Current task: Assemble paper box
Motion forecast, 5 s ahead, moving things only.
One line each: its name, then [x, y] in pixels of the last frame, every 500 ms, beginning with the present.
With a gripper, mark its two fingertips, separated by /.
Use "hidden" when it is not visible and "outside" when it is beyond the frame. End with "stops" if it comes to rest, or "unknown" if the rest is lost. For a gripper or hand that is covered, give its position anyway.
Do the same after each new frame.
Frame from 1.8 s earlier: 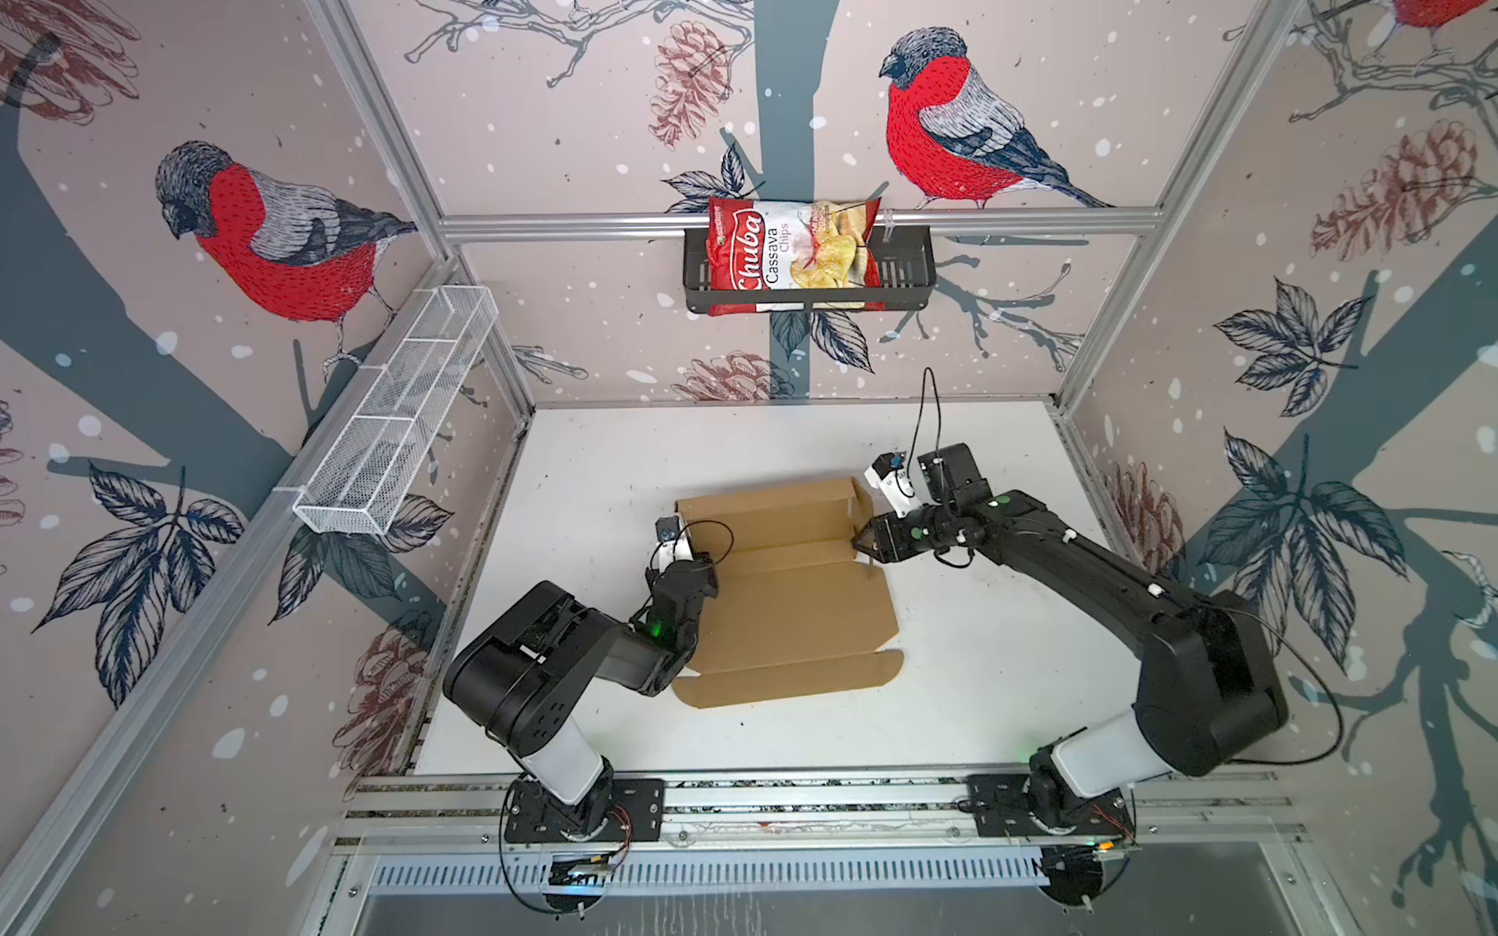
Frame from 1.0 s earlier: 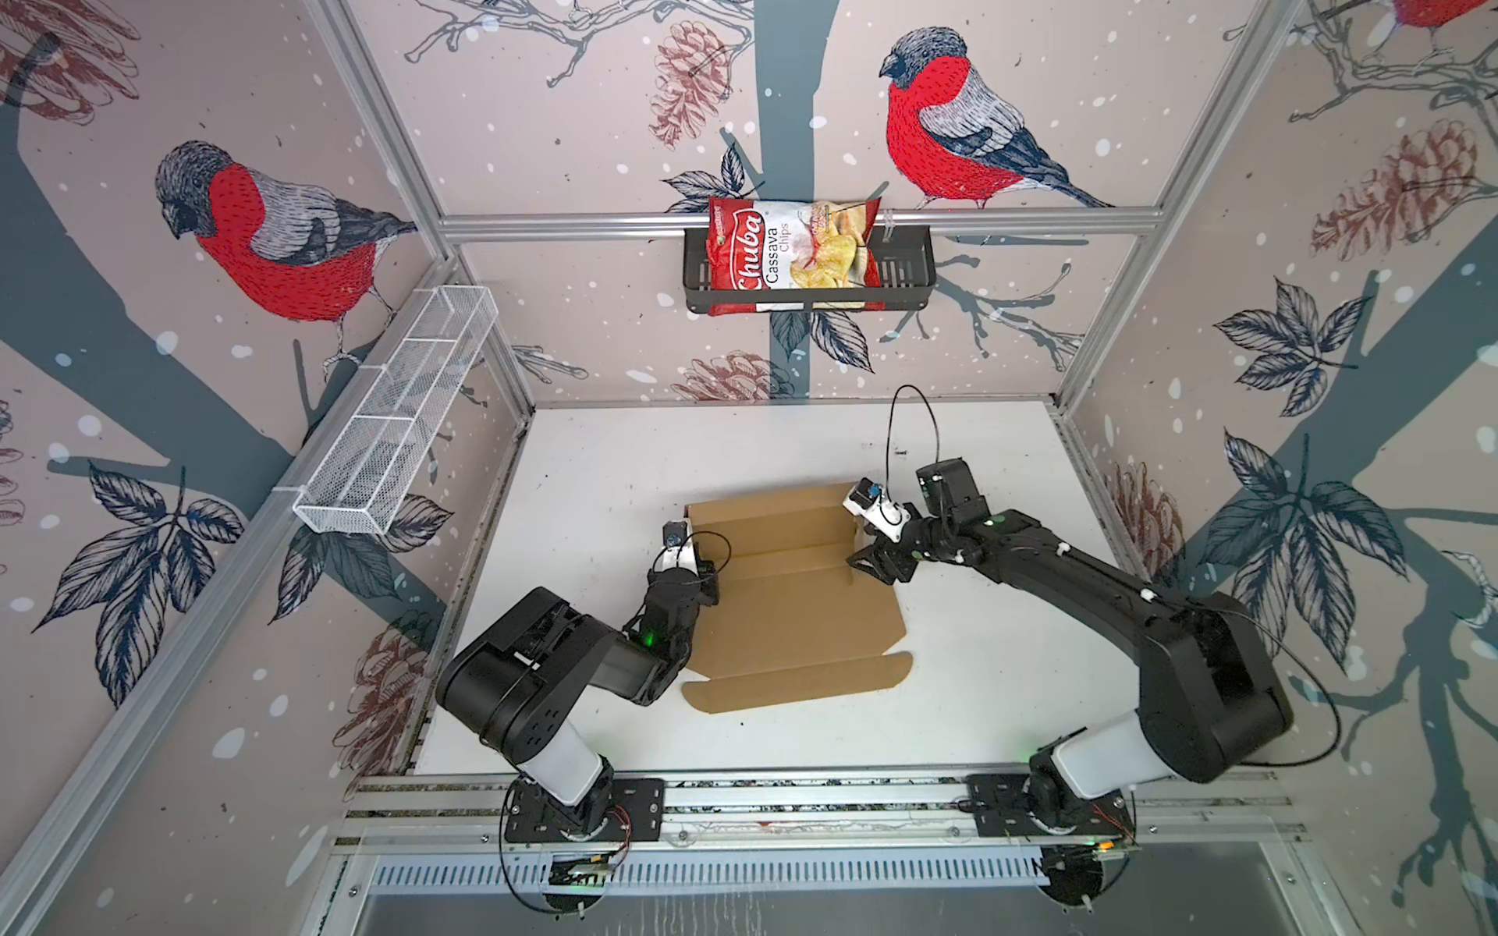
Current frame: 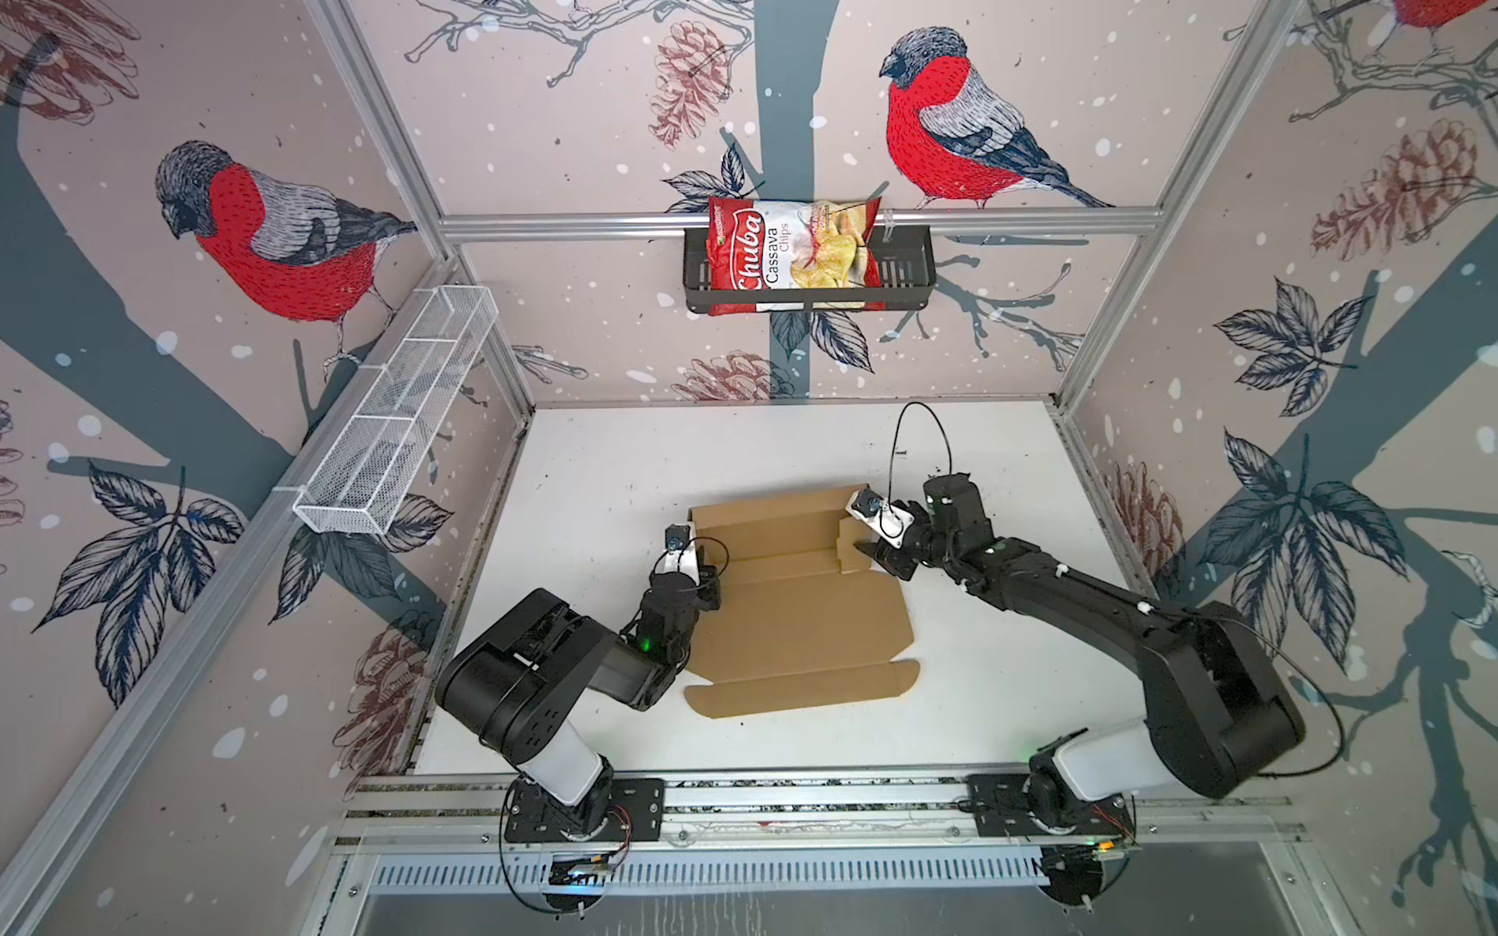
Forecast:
brown cardboard box: [798, 601] [800, 600] [801, 601] [797, 604] [794, 612] [802, 609] [800, 599] [789, 591] [775, 572] [770, 559] [763, 551]
robot's right gripper: [855, 546]/[870, 518] [851, 528]/[867, 510] [852, 521]/[866, 512] [848, 522]/[864, 513] [859, 541]/[876, 535] [867, 528]/[876, 526] [870, 516]/[876, 515] [856, 518]/[863, 516] [851, 548]/[858, 546] [843, 567]/[856, 565] [825, 487]/[862, 482]

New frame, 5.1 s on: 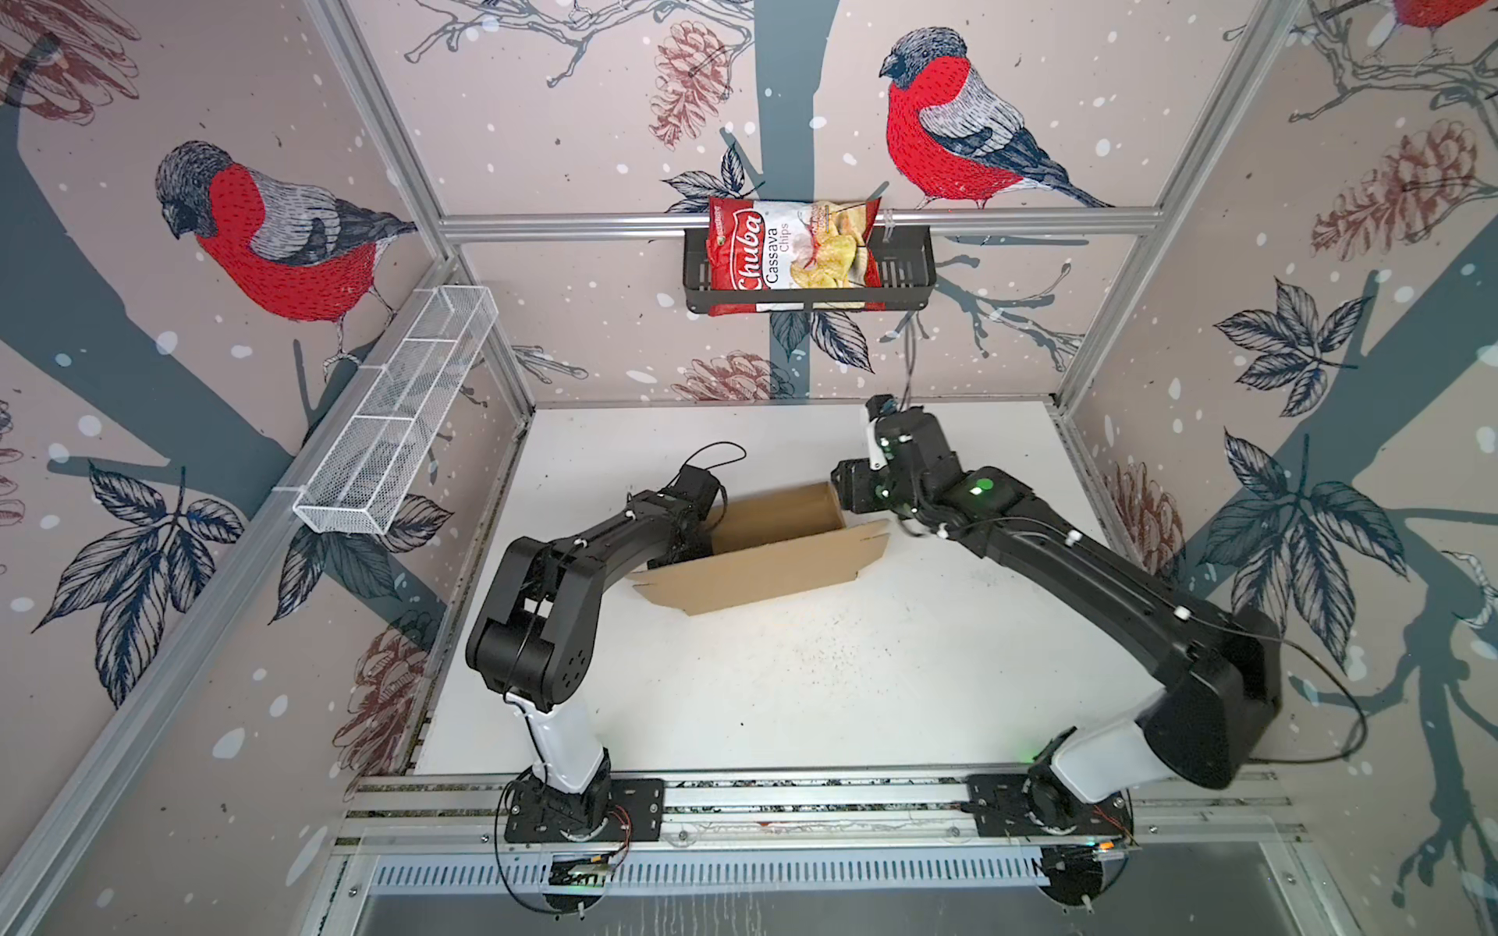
brown cardboard box: [761, 548] [758, 522] [758, 512] [754, 512] [742, 519] [746, 525] [748, 529] [747, 529] [754, 524] [782, 501] [780, 497]
robot's left gripper: [681, 569]/[684, 569] [670, 552]/[672, 551] [671, 558]/[683, 547] [654, 520]/[682, 505] [666, 475]/[695, 486] [693, 495]/[701, 497] [691, 475]/[711, 480] [709, 491]/[716, 492] [679, 523]/[682, 523] [690, 551]/[695, 545] [667, 522]/[698, 500]
robot's right gripper: [834, 475]/[871, 471] [909, 447]/[953, 449] [860, 480]/[897, 485] [856, 479]/[893, 484] [853, 489]/[891, 493] [862, 489]/[900, 494] [873, 492]/[912, 496] [874, 500]/[914, 504] [872, 504]/[911, 508] [870, 532]/[909, 535] [889, 548]/[928, 552]

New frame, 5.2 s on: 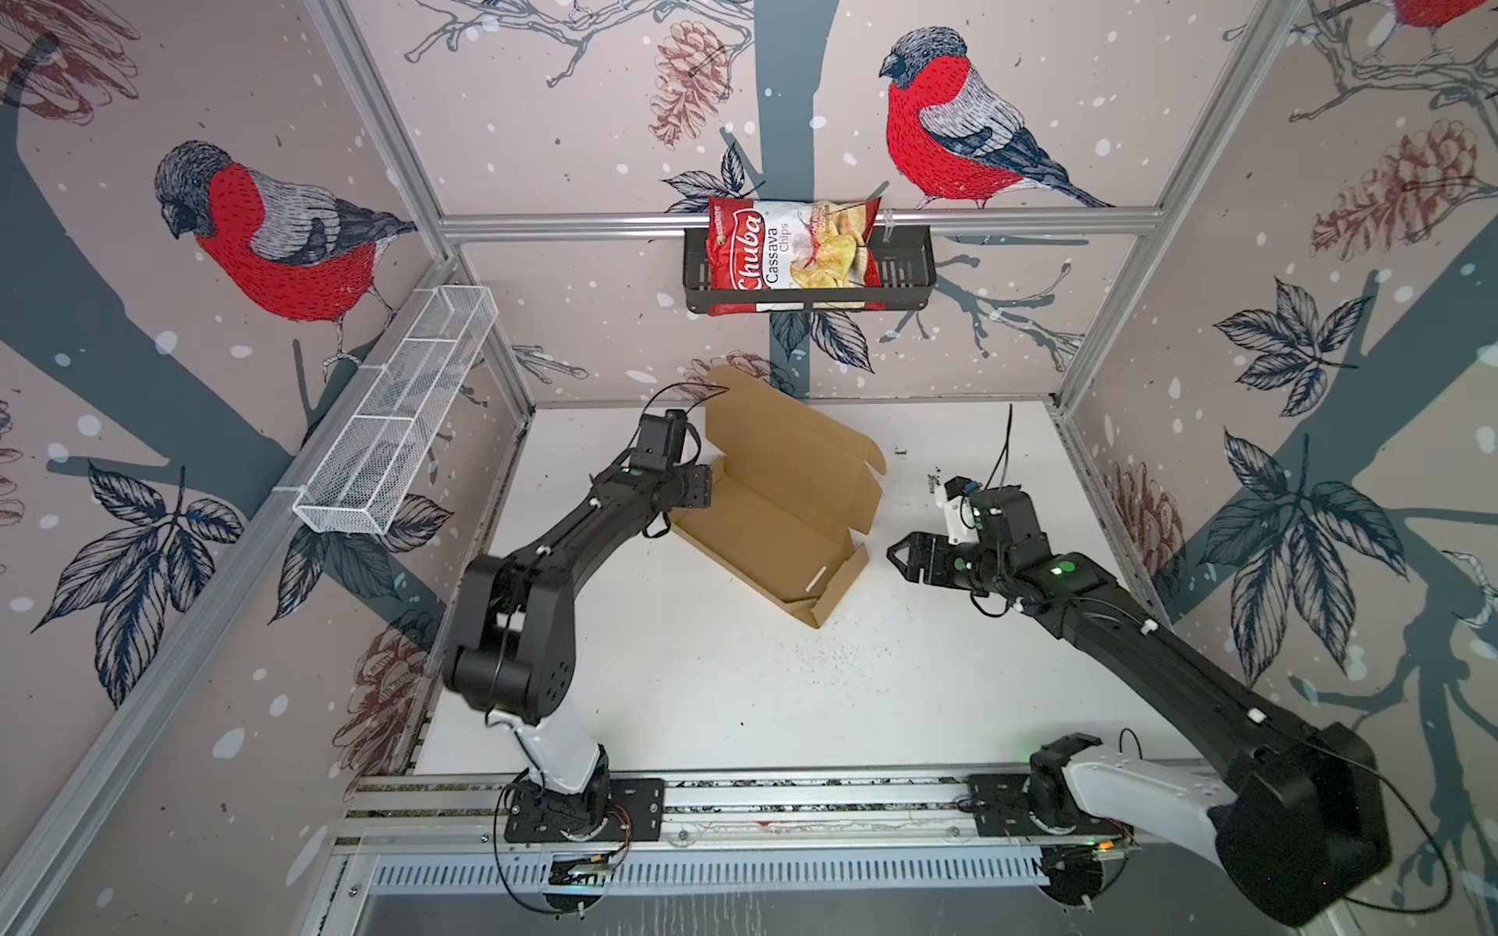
robot's left gripper: [668, 481]/[705, 482] [680, 475]/[704, 492] [696, 514]/[700, 516] [694, 541]/[698, 541] [697, 539]/[701, 540] [703, 539]/[707, 540] [703, 540]/[707, 541] [707, 548]/[711, 548] [707, 569]/[711, 568] stops
robot's right gripper: [889, 553]/[928, 558] [888, 550]/[925, 558] [893, 561]/[927, 572] [894, 580]/[911, 594] [869, 559]/[882, 572] [863, 557]/[877, 569] [850, 550]/[865, 561] [847, 558]/[867, 565] [866, 554]/[880, 554] [870, 550]/[881, 549] [855, 549]/[881, 545]

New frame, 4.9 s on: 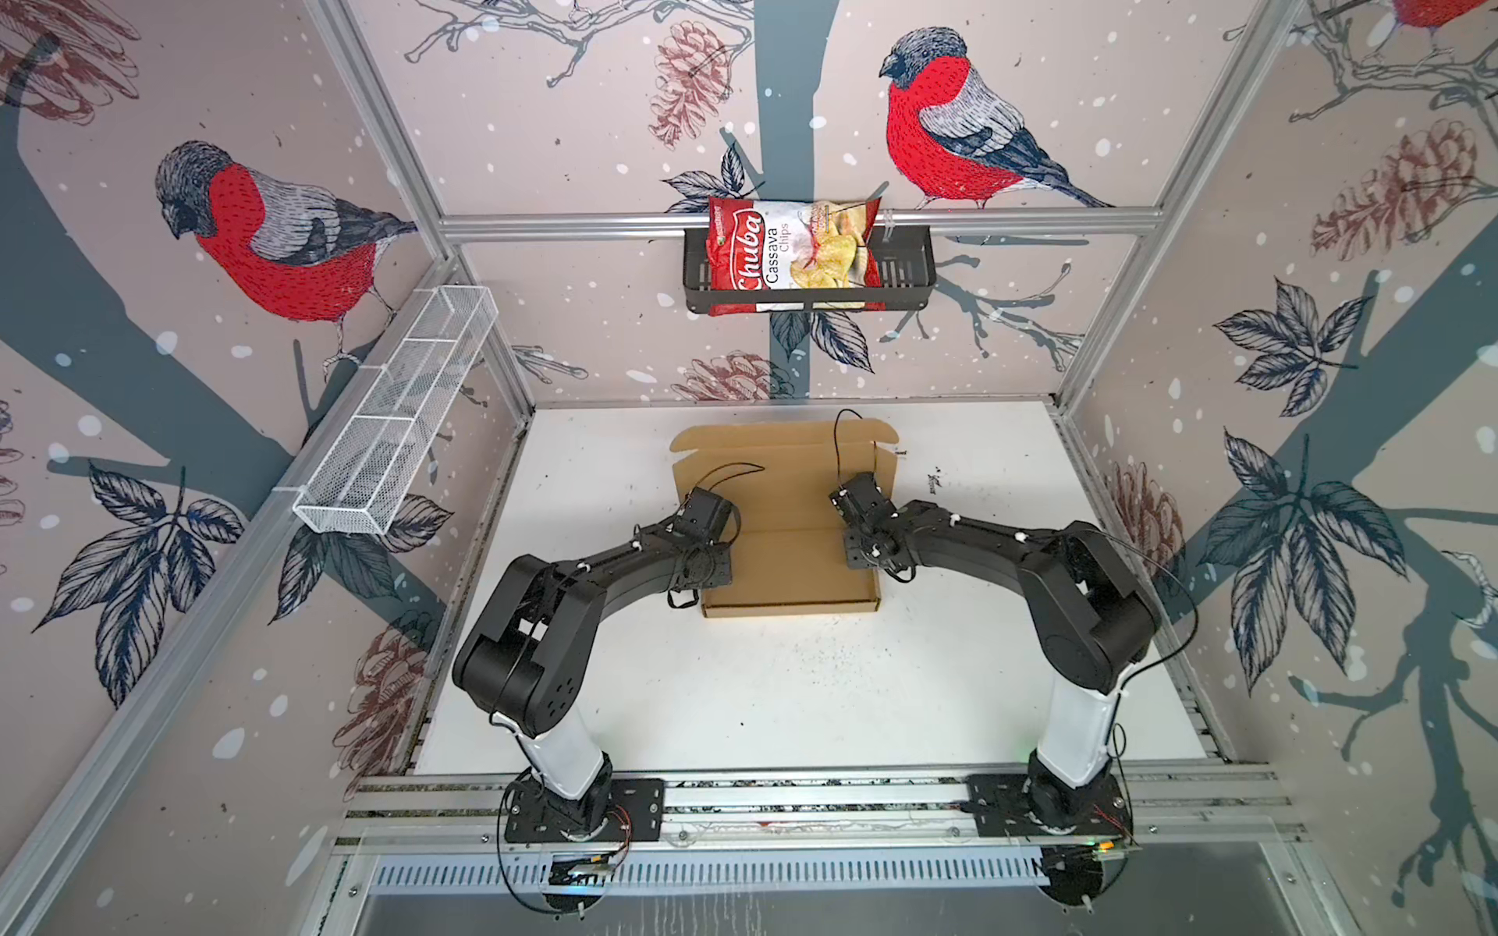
robot's left gripper: [705, 570]/[709, 570] [704, 570]/[709, 570] [706, 568]/[712, 567] [681, 559]/[720, 556] [683, 562]/[723, 566] [698, 548]/[734, 551] [678, 447]/[713, 478] [714, 424]/[728, 453] [739, 433]/[742, 440] [737, 441]/[740, 444] [708, 433]/[717, 439]
robot's right gripper: [860, 547]/[883, 544] [861, 553]/[880, 550] [867, 554]/[883, 552] [853, 540]/[893, 533] [875, 559]/[916, 552] [881, 542]/[928, 538] [938, 480]/[979, 463] [916, 465]/[935, 446] [916, 456]/[922, 449] [909, 444]/[910, 443] [892, 449]/[894, 448]

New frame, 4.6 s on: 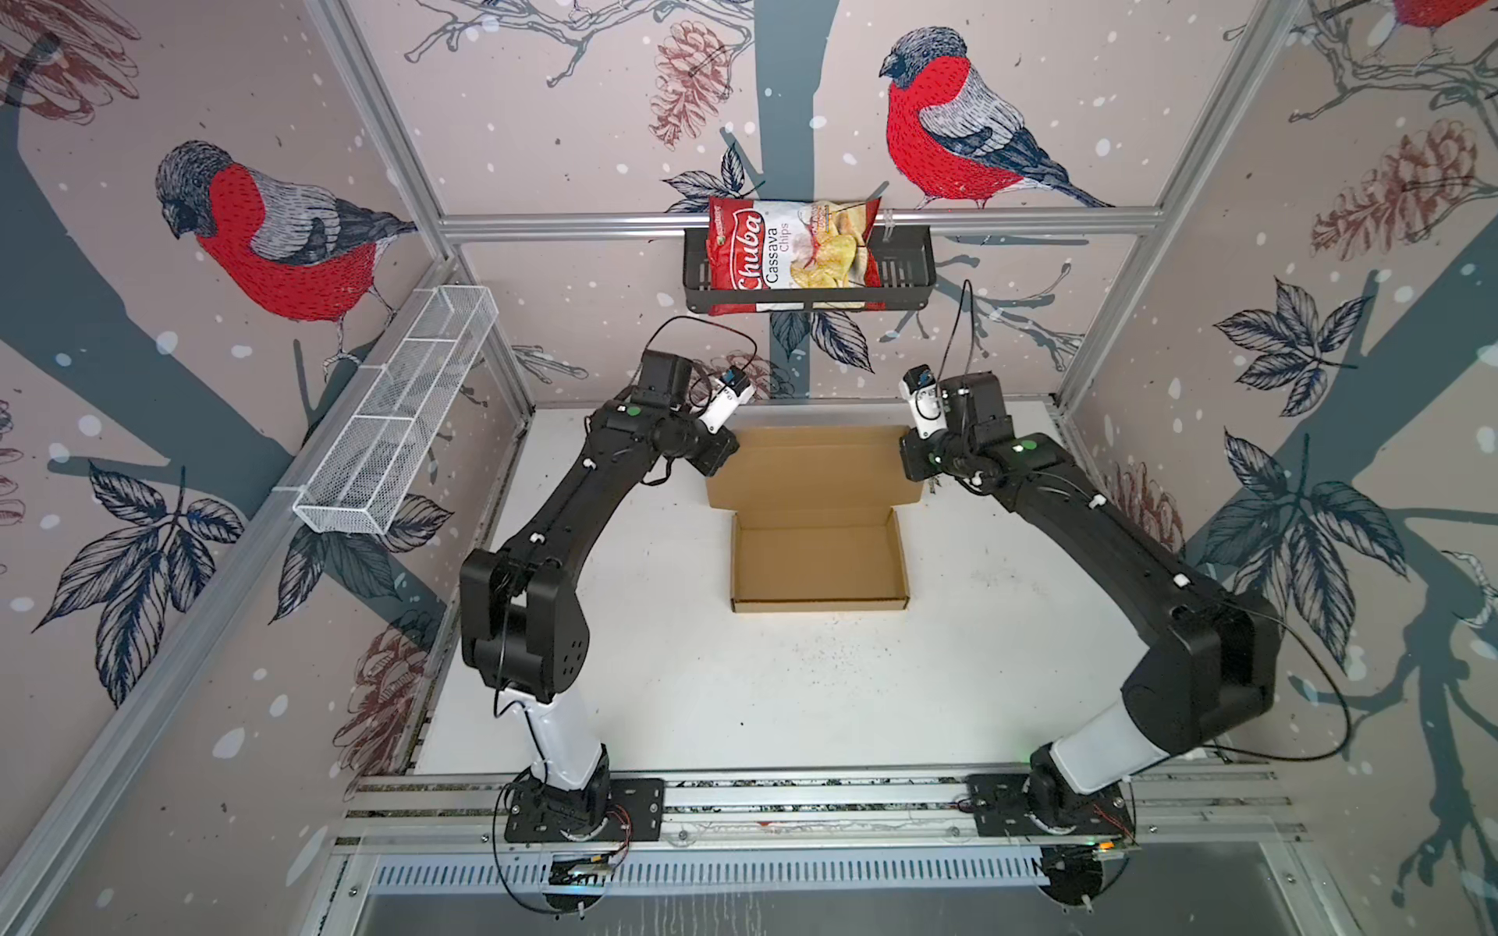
brown cardboard box: [817, 515] [806, 515] [795, 515] [788, 514] stops
robot's left gripper: [732, 443]/[737, 448] [699, 428]/[712, 437] [696, 437]/[704, 443] [698, 442]/[699, 444] [704, 449]/[705, 449] [702, 446]/[702, 446] [668, 447]/[699, 456] [653, 461]/[681, 488] [678, 443]/[693, 470] [697, 450]/[703, 462] [702, 475]/[704, 477]
robot's right gripper: [903, 442]/[906, 441] [887, 452]/[888, 451] [881, 452]/[882, 451] [882, 447]/[883, 447] [884, 446]/[888, 446] [880, 449]/[884, 450] [886, 457]/[924, 451] [907, 485]/[930, 465] [879, 488]/[893, 470] [876, 485]/[885, 473] [871, 486]/[875, 482]

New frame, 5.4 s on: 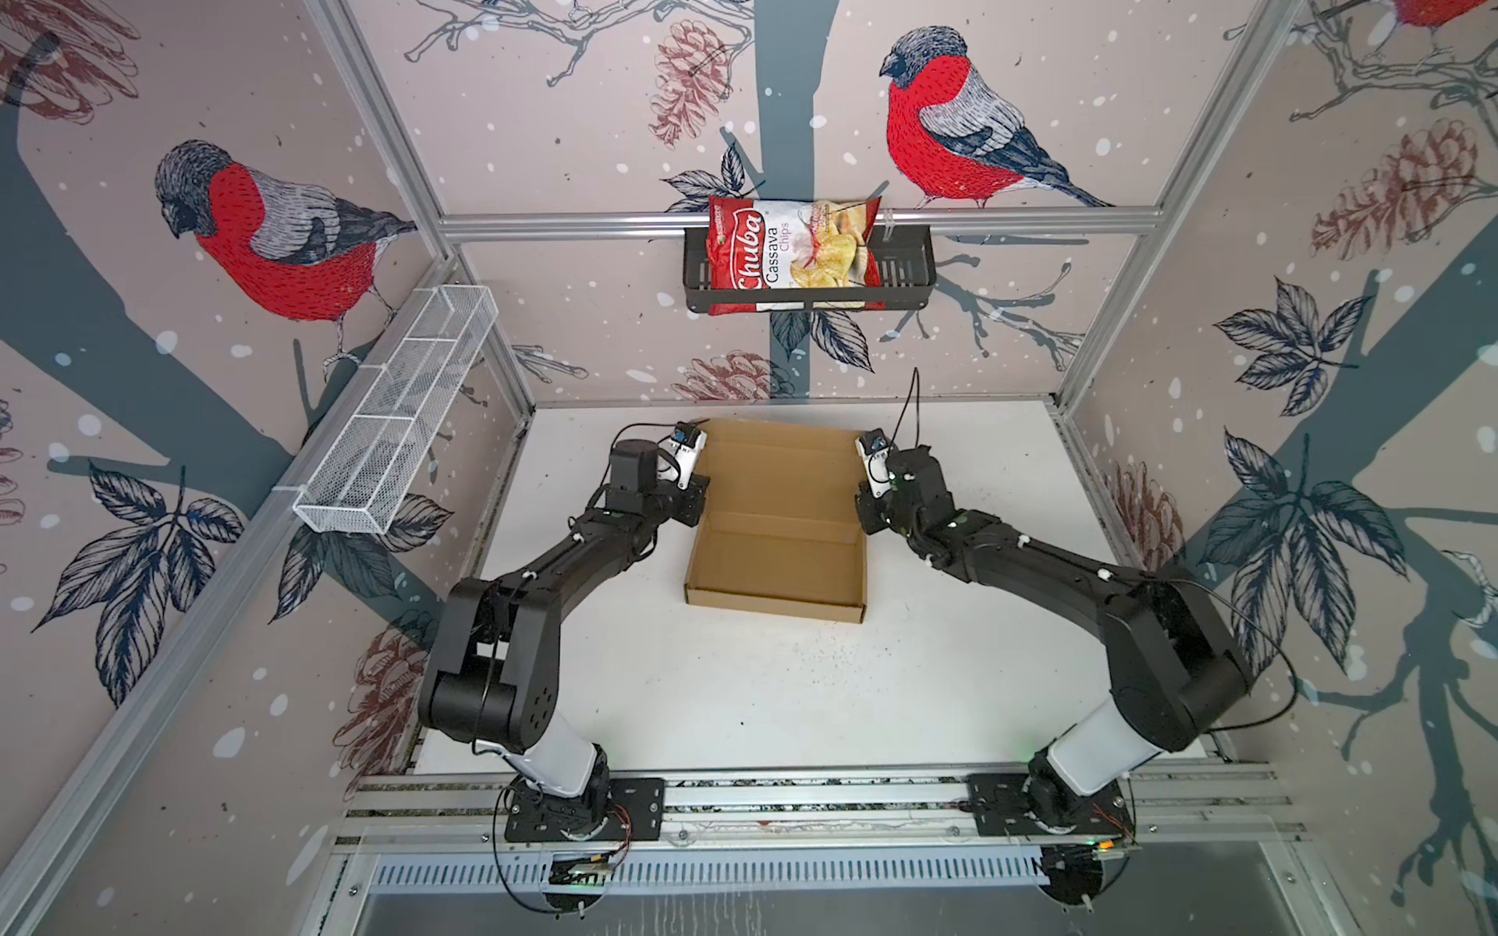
brown cardboard box: [779, 519] [786, 524] [793, 541] [796, 549] [796, 550] [796, 548] [789, 541] stops
robot's left gripper: [705, 479]/[710, 482] [707, 487]/[712, 487] [695, 498]/[718, 500] [657, 484]/[708, 507] [662, 459]/[694, 489] [690, 469]/[696, 475] [686, 464]/[695, 468] [652, 467]/[683, 479] [646, 488]/[678, 512] [679, 485]/[686, 492] [688, 503]/[696, 507]
robot's right gripper: [860, 487]/[867, 484] [863, 487]/[871, 486] [865, 498]/[892, 498] [901, 484]/[947, 464] [887, 458]/[908, 434] [878, 461]/[884, 452] [862, 451]/[866, 449] [853, 461]/[875, 450] [878, 494]/[896, 477] [871, 490]/[877, 484] [865, 493]/[866, 493]

